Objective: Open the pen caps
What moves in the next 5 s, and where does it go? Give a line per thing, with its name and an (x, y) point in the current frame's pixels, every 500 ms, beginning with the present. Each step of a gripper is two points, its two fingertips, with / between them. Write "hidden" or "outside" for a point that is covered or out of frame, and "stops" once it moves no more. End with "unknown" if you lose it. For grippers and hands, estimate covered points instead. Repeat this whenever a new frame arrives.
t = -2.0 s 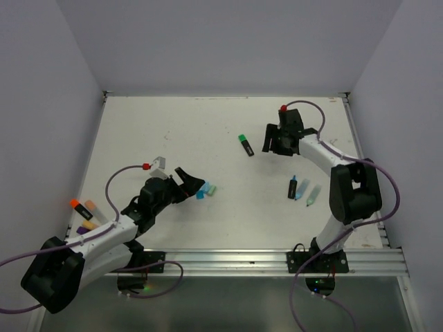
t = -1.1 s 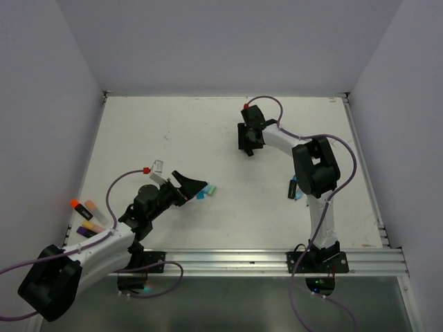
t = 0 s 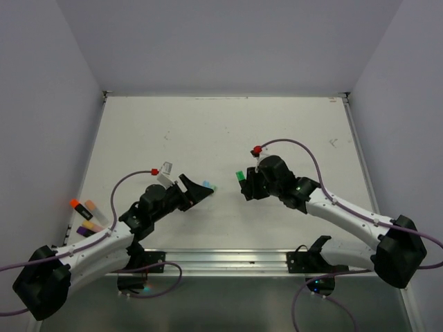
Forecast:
black highlighter body with green tip: (245, 189) (223, 205) (215, 207) (214, 207) (214, 208) (211, 210) (211, 208) (215, 201) (208, 223) (232, 208) (268, 184)
bright green cap: (240, 176) (217, 194) (210, 196) (208, 196) (208, 196) hidden hidden (210, 188) (186, 171) hidden hidden
robot's left gripper: (202, 197)/(212, 190) (205, 195)/(213, 189) (205, 194)/(210, 190) (206, 194)/(210, 191) (208, 193)/(208, 193) (208, 194)/(208, 194) (207, 191)/(207, 191) (210, 181)/(210, 181) (187, 170)/(188, 170) (173, 163)/(173, 163) (181, 192)/(181, 192)
robot's right gripper: (243, 190)/(248, 189) (222, 208)/(227, 205) (213, 208)/(218, 205) (211, 209)/(216, 207) (211, 210)/(215, 207) (208, 212)/(215, 208) (207, 211)/(213, 208) (208, 204)/(214, 202) (205, 228)/(210, 225) (228, 212)/(234, 211) (268, 182)/(273, 183)

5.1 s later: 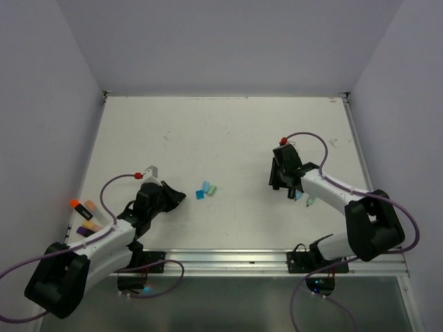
robot's left gripper: (183, 195)/(183, 195) (189, 198)/(190, 198) (190, 200)/(195, 198) (186, 198)/(196, 193) (155, 183)/(173, 168) (115, 193)/(132, 174) (99, 207)/(112, 185) (98, 219)/(109, 197) (98, 220)/(108, 198) (98, 219)/(107, 197) (97, 224)/(105, 203)
robot's right gripper: (271, 181)/(277, 182) (275, 184)/(281, 185) (273, 184)/(283, 185) (274, 182)/(286, 184) (264, 174)/(277, 174) (256, 179)/(269, 179) (256, 182)/(268, 181) (257, 183)/(269, 182) (256, 185)/(269, 183) stops

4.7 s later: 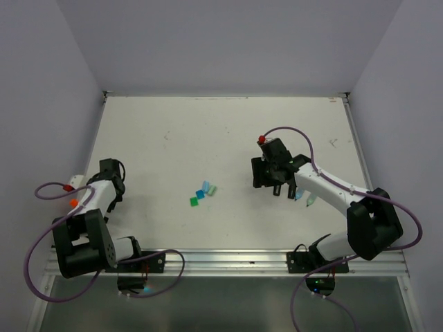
translucent peach highlighter body: hidden hidden hidden hidden hidden hidden hidden hidden (208, 180) (219, 189) (219, 188)
peach cap: hidden hidden hidden hidden hidden hidden hidden hidden (206, 164) (215, 173) (212, 172)
robot's left gripper: (97, 220)/(106, 199) (96, 226)/(103, 204) (93, 219)/(100, 198) (94, 216)/(101, 197) (93, 212)/(100, 194) (96, 205)/(98, 201) (112, 194)/(113, 189) (160, 150)/(163, 149) (212, 175)/(216, 174) (217, 180)/(220, 178) (213, 180)/(216, 178)
robot's right gripper: (254, 184)/(266, 183) (252, 185)/(264, 183) (252, 184)/(264, 182) (252, 178)/(264, 176) (253, 178)/(266, 176) (254, 177)/(266, 175) (254, 177)/(266, 175) (241, 181)/(252, 178) (212, 191)/(219, 187) (217, 193)/(223, 190) (215, 191)/(217, 190)

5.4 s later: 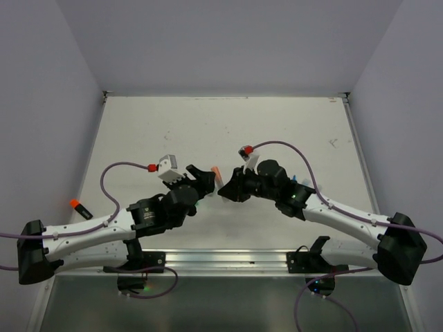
translucent peach highlighter body: (222, 189) (222, 190) (222, 192) (221, 192) (221, 191) (220, 190) (218, 189) (216, 190) (220, 201) (234, 196) hidden
peach cap: (216, 172) hidden hidden hidden hidden hidden hidden hidden (182, 156) (180, 161) (177, 191)
robot's left gripper: (198, 179)/(213, 172) (205, 176)/(219, 172) (208, 176)/(221, 172) (209, 174)/(222, 170) (212, 174)/(222, 170) (212, 175)/(220, 172) (210, 171)/(215, 170) (208, 171)/(213, 169) (199, 164)/(203, 162) (176, 152)/(180, 150) (175, 189)/(179, 187)
robot's right gripper: (219, 191)/(221, 190) (220, 195)/(221, 194) (219, 196)/(221, 195) (218, 197)/(220, 196) (218, 196)/(220, 195) (217, 194)/(218, 193) (215, 193)/(217, 192) (213, 193)/(215, 192) (209, 192)/(211, 191) (233, 208)/(235, 207) (259, 188)/(261, 188)

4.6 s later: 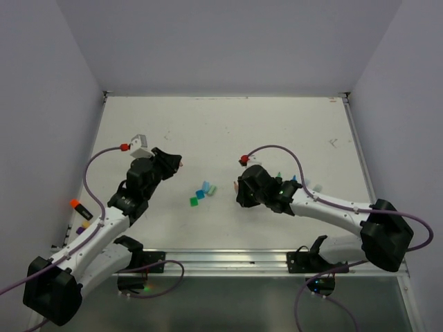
peach cap: (179, 163) (178, 196) (183, 204) (185, 203) (182, 203) (179, 203) stops
robot's left gripper: (175, 158)/(179, 156) (175, 192)/(179, 190) (183, 201)/(188, 199) (181, 200)/(190, 196) (169, 194)/(185, 184) (128, 190)/(146, 173) (104, 206)/(117, 185) (90, 211)/(101, 189) (85, 210)/(97, 189) (89, 212)/(101, 191) (85, 211)/(95, 189)
robot's right gripper: (239, 198)/(241, 198) (261, 190)/(263, 190) (263, 186)/(266, 187) (261, 185)/(270, 186) (262, 181)/(277, 181) (257, 184)/(272, 183) (252, 185)/(267, 183) (251, 188)/(266, 185) (245, 195)/(259, 191) (244, 199)/(258, 195) (242, 202)/(255, 198)

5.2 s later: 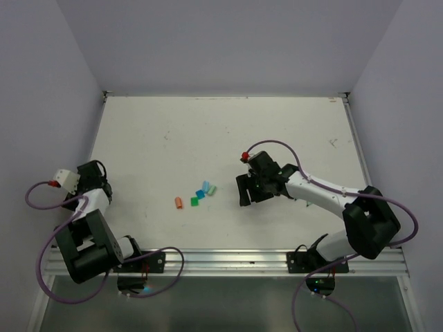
black highlighter with bright orange cap: hidden hidden hidden hidden hidden hidden (173, 162) (220, 179) (222, 179) stops
robot's left gripper: (82, 210)/(92, 188) (79, 216)/(88, 194) (79, 215)/(87, 193) (79, 210)/(87, 191) (84, 199)/(86, 194) (105, 181)/(108, 177) (181, 158)/(184, 157) (220, 179)/(225, 178) (221, 179)/(226, 177) stops
robot's right gripper: (241, 204)/(255, 199) (240, 205)/(254, 201) (239, 205)/(253, 201) (239, 203)/(252, 199) (238, 201)/(251, 196) (236, 199)/(249, 196) (225, 197)/(238, 193) (224, 197)/(236, 193) (226, 196)/(235, 193) (226, 195)/(235, 193) (224, 193)/(232, 191)

